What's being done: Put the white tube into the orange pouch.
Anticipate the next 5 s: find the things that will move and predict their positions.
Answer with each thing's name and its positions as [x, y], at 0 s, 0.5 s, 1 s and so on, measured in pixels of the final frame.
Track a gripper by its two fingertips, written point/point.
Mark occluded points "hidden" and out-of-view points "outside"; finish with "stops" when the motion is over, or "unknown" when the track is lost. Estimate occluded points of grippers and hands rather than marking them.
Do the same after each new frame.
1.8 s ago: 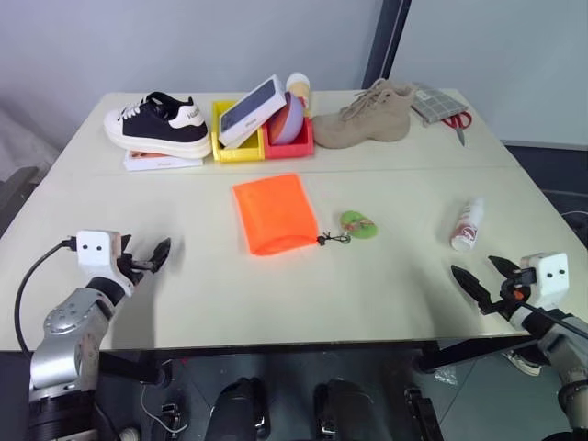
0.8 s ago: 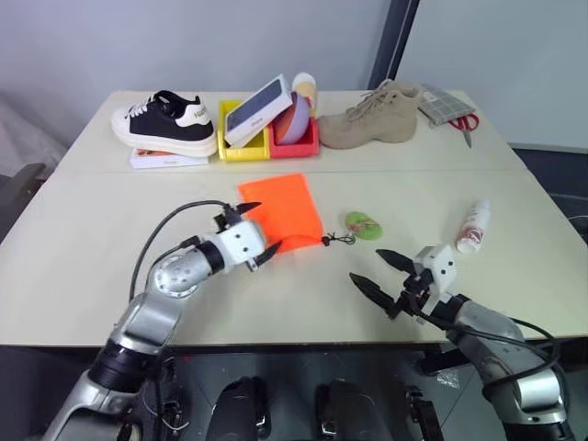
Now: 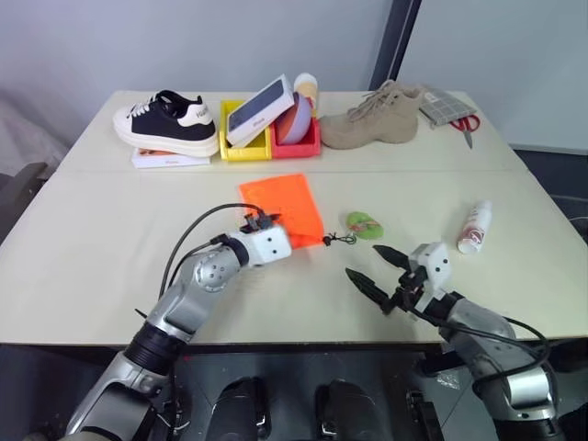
white tube: [475, 227] [475, 227] [475, 227] [449, 229] [383, 234] [333, 257] [311, 241] [293, 230] [291, 234] [288, 238] [286, 239]
left gripper: [281, 214]/[290, 235] [287, 220]/[290, 225] [291, 219]/[293, 224] [293, 218]/[294, 223] [294, 217]/[296, 222] [294, 218]/[296, 222] [300, 223]/[302, 227] [304, 228]/[306, 233] [296, 227]/[299, 233] [289, 225]/[292, 232] [282, 224]/[286, 231]
right gripper: [345, 268]/[372, 245] [405, 233]/[440, 223] [456, 225]/[489, 225] [435, 238]/[461, 234] [380, 250]/[398, 241] [332, 275]/[352, 263] [312, 253]/[328, 245] [299, 239]/[313, 232] [304, 252]/[315, 243] [308, 264]/[317, 254] [307, 264]/[314, 256]

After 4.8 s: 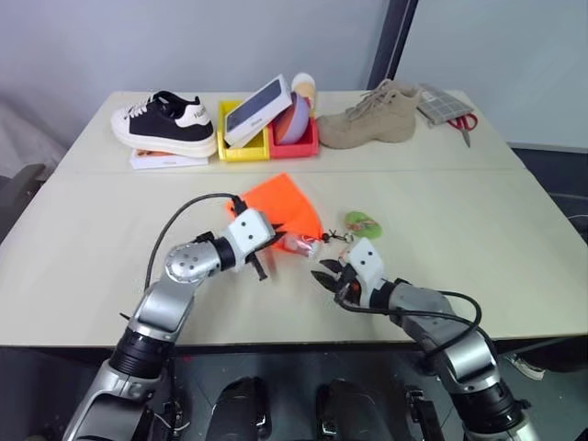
white tube: [287, 240] [284, 237] [285, 238] [270, 231] hidden hidden hidden hidden hidden hidden hidden
green drawstring tag: [364, 226] [364, 226] [364, 226] [364, 226] [364, 226] [364, 226] [363, 215] [363, 197] [362, 178] [378, 152] [396, 150]
left gripper: [284, 224]/[288, 232] [279, 224]/[284, 231] [279, 224]/[284, 231] [282, 224]/[286, 231] [282, 238]/[289, 243] [271, 238]/[284, 259] [266, 223]/[283, 249] [278, 213]/[296, 242] [290, 202]/[309, 235] [288, 209]/[308, 242] [284, 199]/[307, 231]
right gripper: [311, 271]/[319, 261] [301, 253]/[306, 249] [325, 255]/[327, 252] [290, 239]/[294, 236] [310, 247]/[314, 243] [340, 245]/[360, 225] [354, 231]/[373, 211] [361, 213]/[374, 199] [368, 194]/[376, 186] [386, 168]/[394, 160] [403, 166]/[411, 159]

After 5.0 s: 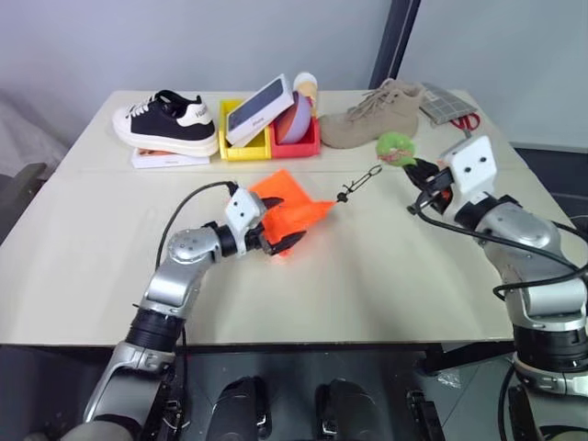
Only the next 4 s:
green drawstring tag: [396, 150] [393, 163] [398, 175] [398, 175] [398, 175] [398, 175] [402, 178] [394, 202] [373, 231]
left gripper: [284, 199]/[307, 231] [321, 186]/[341, 224] [326, 188]/[343, 223] [331, 189]/[346, 219] [337, 191]/[350, 215] [342, 195]/[350, 211] [329, 216]/[334, 223] [304, 228]/[316, 248] [295, 217]/[317, 255]
right gripper: [403, 166]/[411, 159] [398, 180]/[405, 173] [401, 191]/[408, 186] [401, 191]/[408, 186] [401, 191]/[408, 186] [401, 191]/[408, 186] [407, 193]/[413, 188] [399, 209]/[406, 206] [377, 232]/[383, 229]

